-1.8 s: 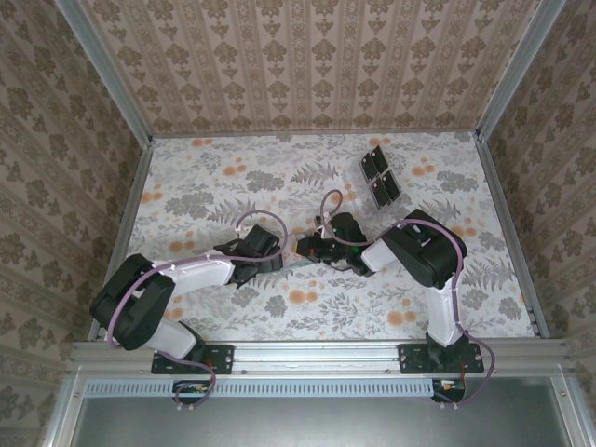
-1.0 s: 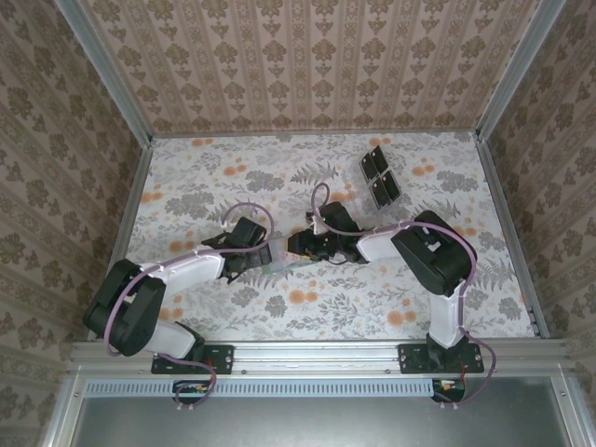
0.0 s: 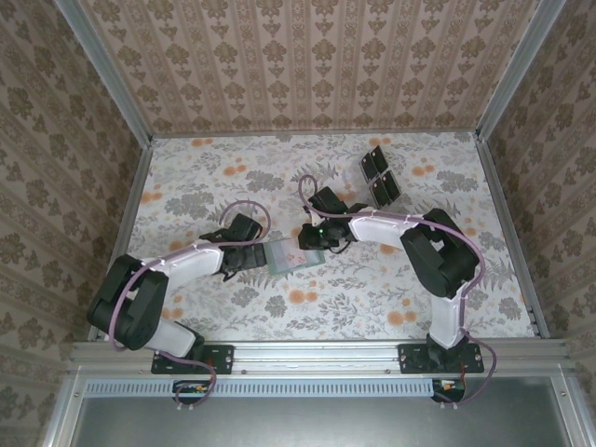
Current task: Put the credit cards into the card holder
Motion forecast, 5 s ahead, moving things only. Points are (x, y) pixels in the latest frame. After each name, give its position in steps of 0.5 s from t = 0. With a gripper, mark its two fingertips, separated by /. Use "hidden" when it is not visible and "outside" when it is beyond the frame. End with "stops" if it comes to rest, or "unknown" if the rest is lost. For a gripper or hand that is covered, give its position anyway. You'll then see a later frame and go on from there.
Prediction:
green card holder: (295, 253) (293, 254) (291, 255) (289, 255) (289, 255) (286, 256) stops
pale pink credit card: (295, 253) (289, 254) (283, 255) (277, 255) (277, 255) (275, 256) stops
robot's left gripper: (223, 263)/(255, 257) (226, 258)/(257, 255) (227, 258)/(259, 255) (223, 256)/(255, 252) (216, 256)/(248, 249) (217, 256)/(249, 249) (218, 257)/(250, 250) (224, 253)/(255, 245) (239, 246)/(268, 239) (241, 245)/(270, 237) (249, 247)/(277, 240)
robot's right gripper: (302, 245)/(306, 245) (301, 250)/(303, 249) (290, 253)/(292, 252) (285, 248)/(290, 248) (285, 248)/(289, 248) (281, 254)/(286, 254) (275, 251)/(285, 250) (274, 236)/(289, 234) (311, 232)/(330, 229) (316, 240)/(328, 238) (323, 247)/(323, 247)

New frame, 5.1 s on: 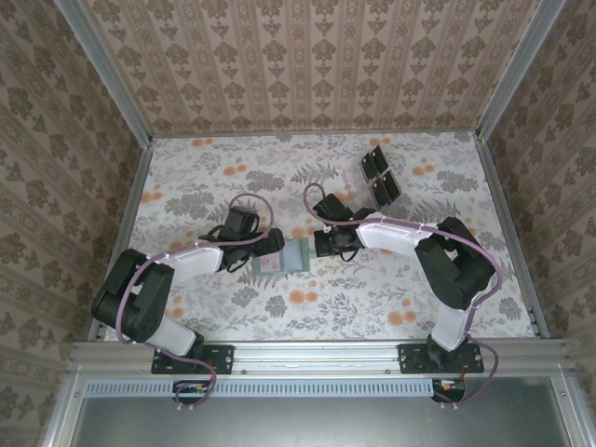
green card holder: (281, 257) (282, 258) (287, 258) (299, 258) stops
robot's left gripper: (250, 246)/(278, 240) (256, 247)/(283, 240) (267, 243)/(293, 236) (295, 237)/(321, 232) (302, 246)/(328, 241) (296, 238)/(322, 232) (263, 225)/(290, 216) (251, 238)/(281, 236) (256, 240)/(285, 241) (261, 241)/(290, 242) (261, 242)/(291, 243)
robot's right gripper: (323, 248)/(324, 248) (322, 249)/(323, 249) (321, 248)/(321, 248) (326, 236)/(337, 237) (347, 241)/(357, 243) (332, 247)/(339, 248) (313, 249)/(314, 249) (307, 263)/(308, 263) stops

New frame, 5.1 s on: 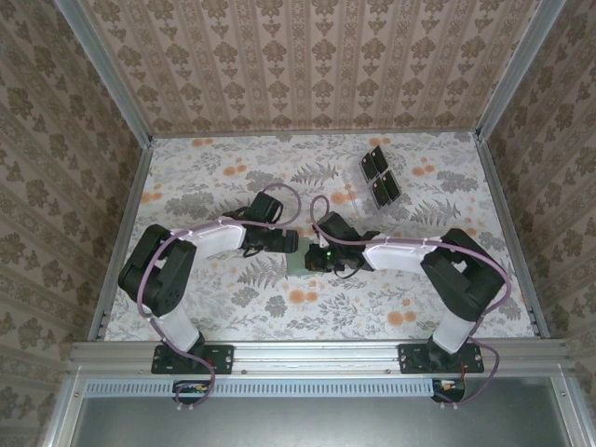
robot's right gripper: (307, 263)/(308, 263) (320, 239)/(329, 240) (319, 244)/(326, 244) (321, 246)/(325, 246) (325, 249)/(325, 249) (316, 246)/(317, 246) (305, 249)/(305, 249) stops

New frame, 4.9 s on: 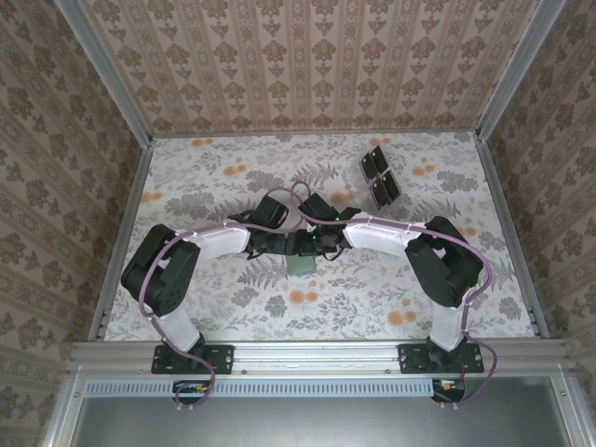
green card holder: (301, 257) (301, 257) (301, 257) (299, 258) (296, 260) (293, 260) (291, 261) (291, 263) (293, 269) stops
robot's left gripper: (261, 242)/(291, 246) (261, 242)/(291, 245) (261, 242)/(291, 246) (260, 241)/(288, 238) (259, 241)/(286, 232) (254, 243)/(280, 234) (251, 244)/(278, 236) (250, 245)/(277, 237) (249, 245)/(276, 237) (245, 247)/(273, 239) (238, 258)/(267, 249)
robot's right gripper: (302, 250)/(303, 250) (305, 249)/(305, 249) (304, 252)/(304, 252) (302, 253)/(302, 253) (297, 256)/(298, 256) (297, 257)/(298, 256) (295, 259)/(299, 257) (290, 263)/(302, 257) (290, 268)/(302, 261) (295, 264)/(309, 256) (296, 263)/(308, 255)

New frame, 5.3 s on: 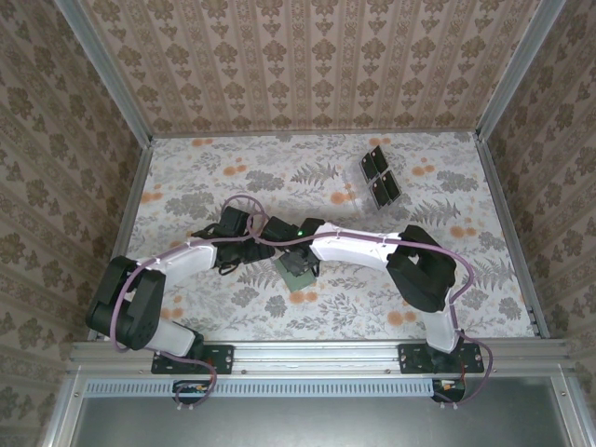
robot's left gripper: (239, 258)/(268, 250) (239, 258)/(268, 250) (239, 258)/(269, 251) (242, 260)/(273, 255) (247, 265)/(277, 262) stops

